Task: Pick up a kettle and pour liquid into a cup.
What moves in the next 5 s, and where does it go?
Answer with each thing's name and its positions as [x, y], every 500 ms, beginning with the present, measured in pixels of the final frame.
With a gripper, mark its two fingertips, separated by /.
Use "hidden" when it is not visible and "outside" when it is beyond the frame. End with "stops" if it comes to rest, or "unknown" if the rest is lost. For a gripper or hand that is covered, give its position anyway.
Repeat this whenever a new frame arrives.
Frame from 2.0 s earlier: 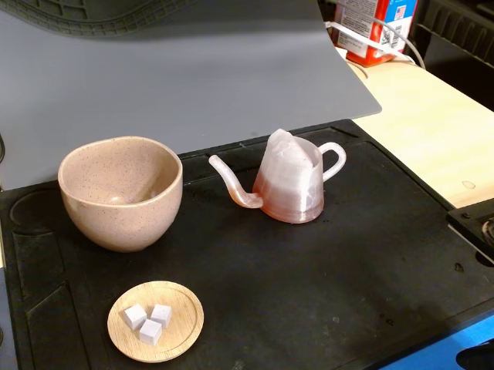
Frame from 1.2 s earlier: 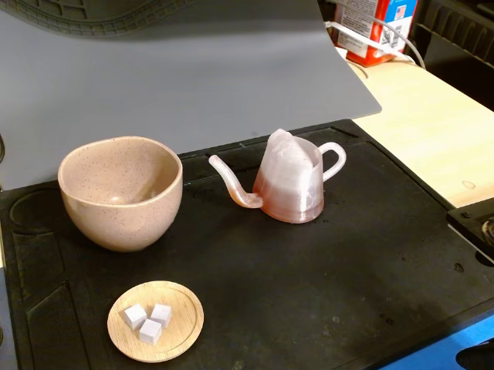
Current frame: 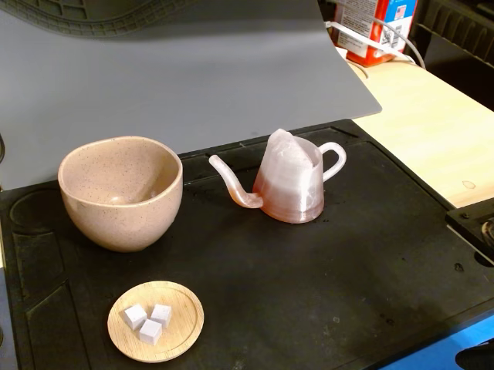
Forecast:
gripper: [461, 360]/[462, 360] [441, 313]/[441, 313] [426, 282]/[426, 282] [377, 217]/[377, 217] [367, 164]/[368, 164] [336, 136]/[347, 131] [326, 144]/[348, 133] [321, 147]/[343, 135] [320, 141]/[341, 129] [322, 127]/[343, 114] [323, 128]/[326, 127]

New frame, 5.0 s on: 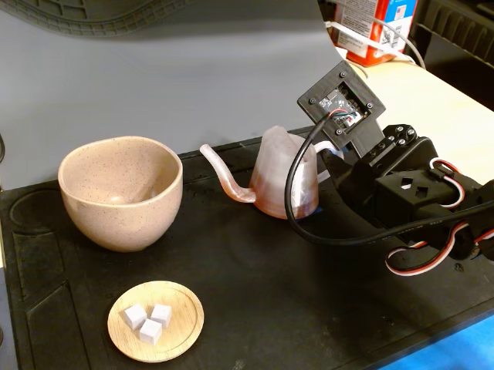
translucent pink kettle: [282, 174] [278, 156] [248, 138] [253, 130] [258, 126] [265, 129] [257, 105] [252, 102] [288, 115] [305, 147] [290, 183]
gripper: [323, 128]/[326, 127] [321, 109]/[324, 108] [288, 86]/[291, 85] [307, 70]/[309, 69] [295, 69]/[296, 67] [292, 63]/[293, 60] [286, 37]/[287, 34] [286, 37]/[287, 34] [293, 64]/[295, 62] [344, 102]/[346, 101] [329, 144]/[330, 143]

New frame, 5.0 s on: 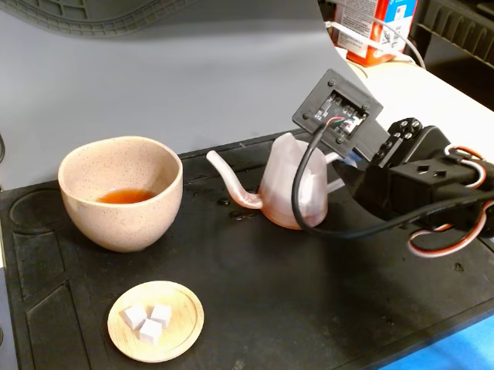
gripper: [329, 144]/[330, 143] [323, 132]/[325, 131] [322, 132]/[324, 130] [316, 136]/[335, 117] [331, 158]/[351, 138] [399, 76]/[400, 76] [440, 105]/[441, 105] [425, 237]/[426, 237] [452, 336]/[452, 336] [463, 361]/[464, 361] [463, 361]/[464, 361]

